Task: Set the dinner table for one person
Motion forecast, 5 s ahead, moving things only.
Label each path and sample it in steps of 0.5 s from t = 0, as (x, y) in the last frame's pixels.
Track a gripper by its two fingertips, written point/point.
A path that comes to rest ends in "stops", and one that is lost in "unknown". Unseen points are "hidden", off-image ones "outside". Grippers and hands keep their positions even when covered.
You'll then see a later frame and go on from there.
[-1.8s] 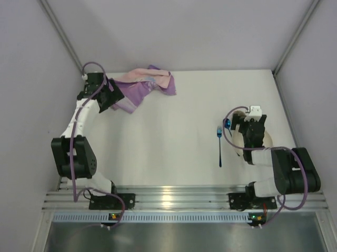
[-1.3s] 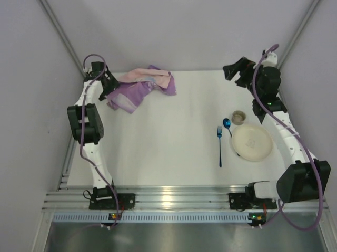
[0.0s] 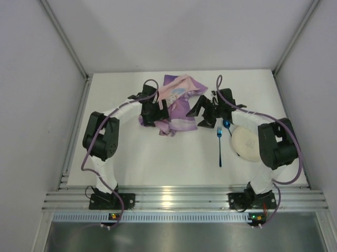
purple printed cloth placemat: (174, 105) (174, 105) (174, 105) (174, 105) (174, 105) (176, 97) (186, 68) (180, 85) (175, 68) (173, 84) (174, 120)
robot's left gripper: (156, 125)/(170, 120) (136, 121)/(151, 115) (133, 127)/(148, 122) (142, 119)/(150, 116) (149, 119)/(149, 119) (145, 91)/(145, 91) (123, 44)/(123, 44) (120, 43)/(120, 43) (111, 36)/(111, 36) (113, 89)/(113, 89) (111, 142)/(123, 128)
robot's right gripper: (187, 115)/(198, 124) (190, 115)/(202, 123) (190, 117)/(200, 125) (188, 122)/(193, 126) (188, 127)/(188, 127) (204, 101)/(204, 101) (251, 41)/(251, 41) (245, 42)/(245, 42) (242, 33)/(242, 33) (232, 92)/(232, 92) (226, 117)/(235, 131)

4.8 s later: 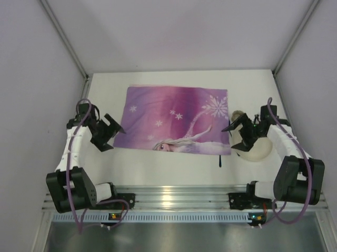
purple printed cloth placemat: (174, 120) (174, 120) (172, 120) (162, 120) (157, 121) stops
blue fork: (220, 145) (220, 145) (219, 145) (218, 145) (217, 145) (217, 145) (218, 145) (213, 135) (178, 120) (132, 118) (126, 121)
robot's left gripper: (114, 147)/(125, 133) (118, 128)/(129, 116) (130, 111)/(141, 101) (116, 114)/(127, 104) (108, 116)/(119, 106) (103, 112)/(115, 100) (102, 116)/(115, 104) (102, 120)/(115, 109) (105, 132)/(118, 120) (106, 138)/(119, 126) (107, 140)/(121, 129)
robot's right gripper: (223, 131)/(231, 146) (218, 102)/(229, 115) (209, 105)/(220, 116) (209, 102)/(220, 113) (212, 108)/(226, 117) (213, 139)/(221, 141) (216, 146)/(220, 147) (218, 145)/(218, 145) (172, 106)/(172, 106) (133, 125)/(133, 125) (121, 119)/(124, 122)

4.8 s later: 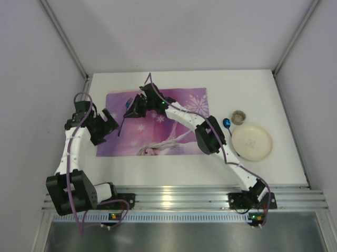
blue fork: (124, 116) (128, 127) stops
small beige cup: (239, 117) (239, 117) (239, 117) (239, 117) (236, 114) (224, 103) (206, 102) (196, 101) stops
robot's left gripper: (107, 140)/(120, 128) (107, 137)/(120, 125) (115, 129)/(129, 119) (130, 127)/(145, 120) (128, 126)/(143, 119) (127, 126)/(143, 119) (127, 126)/(142, 119) (124, 125)/(140, 118) (126, 132)/(142, 125) stops
robot's right gripper: (124, 117)/(124, 117) (119, 121)/(129, 127) (186, 72)/(199, 79) (244, 114)/(252, 120) (242, 118)/(246, 121) (231, 109)/(231, 109) (200, 96)/(200, 96) (196, 98)/(210, 104) (220, 118)/(235, 123) (223, 131)/(231, 133) (229, 133)/(230, 133)

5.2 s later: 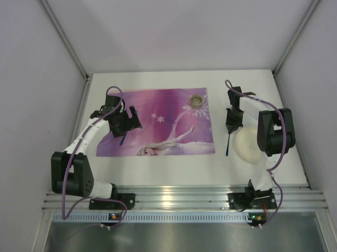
blue spoon: (230, 135) (201, 123) (190, 124) (184, 124) stops
cream round plate: (255, 145) (255, 145) (255, 145) (255, 145) (255, 145) (255, 145) (242, 132) (189, 108) (163, 120) (156, 123) (153, 123)
robot's left gripper: (127, 134)/(142, 127) (127, 134)/(142, 127) (125, 133)/(141, 126) (124, 133)/(140, 126) (126, 136)/(142, 130) (127, 139)/(142, 132) (126, 138)/(142, 132) (121, 135)/(137, 128) (112, 139)/(129, 132) (110, 138)/(127, 131) (107, 134)/(124, 127)
robot's right gripper: (229, 132)/(229, 132) (201, 118)/(201, 118) (187, 123)/(187, 123) (184, 121)/(198, 122) (224, 124)/(240, 128) (234, 135)/(237, 135) (236, 138)/(237, 138) (171, 100)/(171, 100) (143, 123)/(143, 123) (138, 126)/(142, 125) (139, 125)/(155, 120)

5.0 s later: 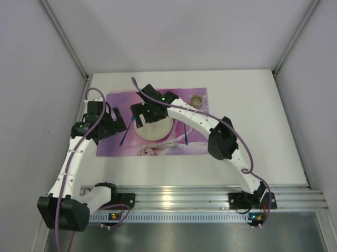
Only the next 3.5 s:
robot's left gripper: (107, 135)/(125, 127) (102, 127)/(120, 123) (111, 125)/(127, 123) stops
robot's right gripper: (138, 126)/(153, 120) (186, 111)/(205, 105) (206, 119)/(226, 118) (213, 119)/(233, 121) (235, 129)/(254, 131) (234, 123)/(252, 122) (233, 119)/(251, 118) (233, 118)/(251, 117)

